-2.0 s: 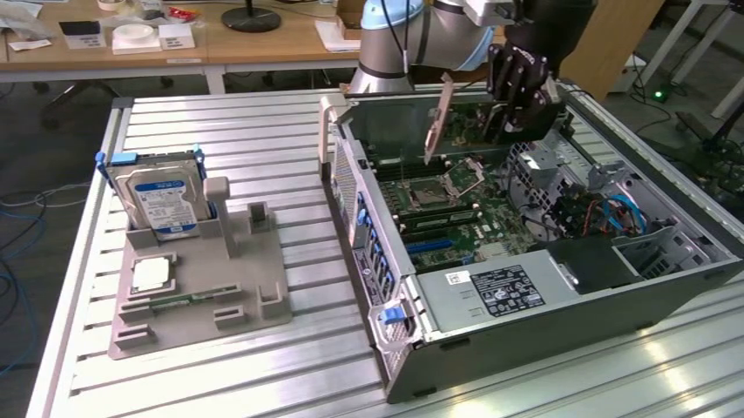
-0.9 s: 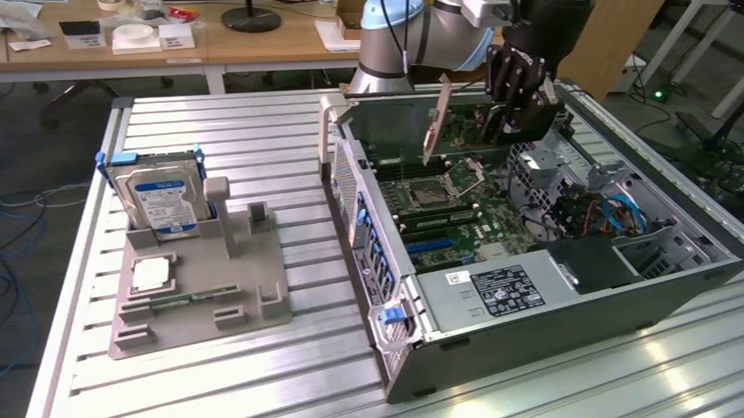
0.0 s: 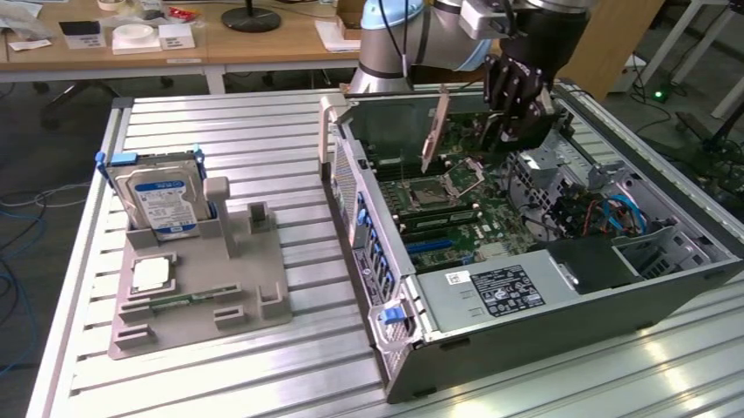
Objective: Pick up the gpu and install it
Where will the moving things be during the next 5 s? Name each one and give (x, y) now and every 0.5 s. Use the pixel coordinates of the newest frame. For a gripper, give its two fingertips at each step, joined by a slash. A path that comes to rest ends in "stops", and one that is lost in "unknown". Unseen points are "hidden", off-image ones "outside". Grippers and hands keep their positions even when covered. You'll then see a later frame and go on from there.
graphics card with metal bracket: (489, 127) (489, 127) (488, 129) (484, 134) (480, 139) (477, 143) (473, 149) (468, 155) (466, 161) (464, 164) (462, 169)
gripper: (489, 143)/(495, 153) (489, 144)/(495, 153) (486, 145)/(491, 155) (482, 150)/(487, 160) (477, 155)/(482, 165) (476, 158)/(481, 168) (471, 163)/(476, 173) (466, 168)/(471, 178) (465, 173)/(471, 182) (463, 177)/(468, 186) (463, 182)/(468, 192)

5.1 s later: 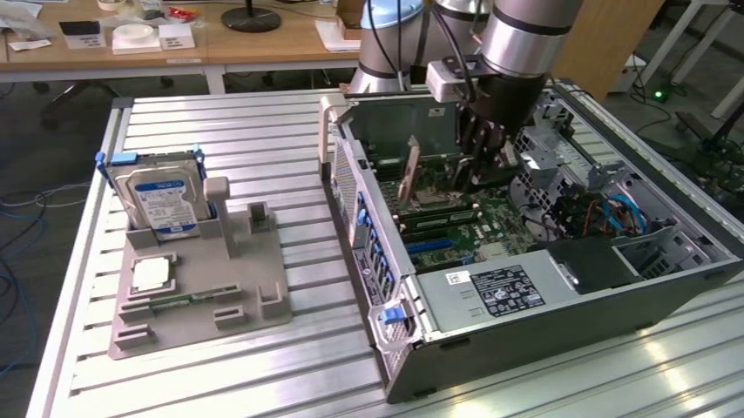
graphics card with metal bracket: (462, 170) (459, 175) (456, 181) (452, 187) (450, 192) (448, 196) (445, 201) (443, 206) (441, 210) (438, 215) (437, 216)
gripper: (462, 183)/(467, 193) (459, 188)/(464, 197) (457, 192)/(463, 202) (453, 197)/(458, 207) (452, 203)/(457, 213) (450, 208)/(455, 218) (447, 212)/(452, 222) (446, 216)/(450, 226) (443, 220)/(448, 230) (442, 225)/(447, 235) (442, 226)/(446, 236)

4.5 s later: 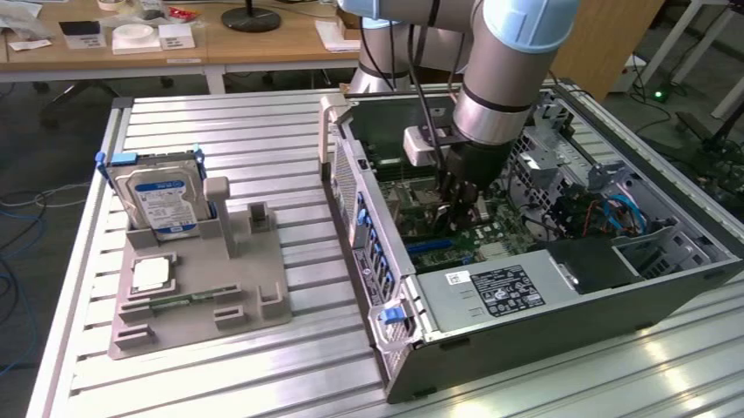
graphics card with metal bracket: (438, 215) (437, 216) (435, 217) (433, 218) (431, 220) (430, 221) (429, 222) stops
gripper: (442, 225)/(447, 235) (442, 226)/(446, 236) (440, 227)/(444, 237) (438, 229)/(442, 239) (435, 231)/(440, 241) (434, 232)/(438, 242) stops

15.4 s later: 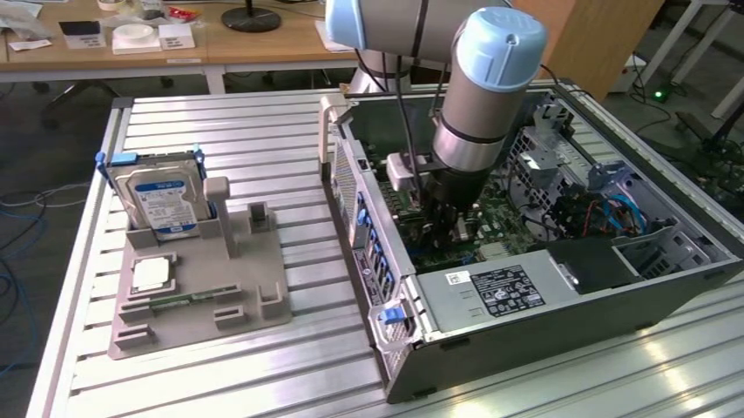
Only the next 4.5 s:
gripper: (427, 242)/(431, 252) (426, 242)/(430, 252) (426, 242)/(430, 252) (426, 242)/(430, 252) (426, 238)/(432, 252) (429, 230)/(435, 244) (433, 221)/(439, 235) (435, 214)/(442, 228) (436, 216)/(441, 226) (439, 221)/(439, 221)

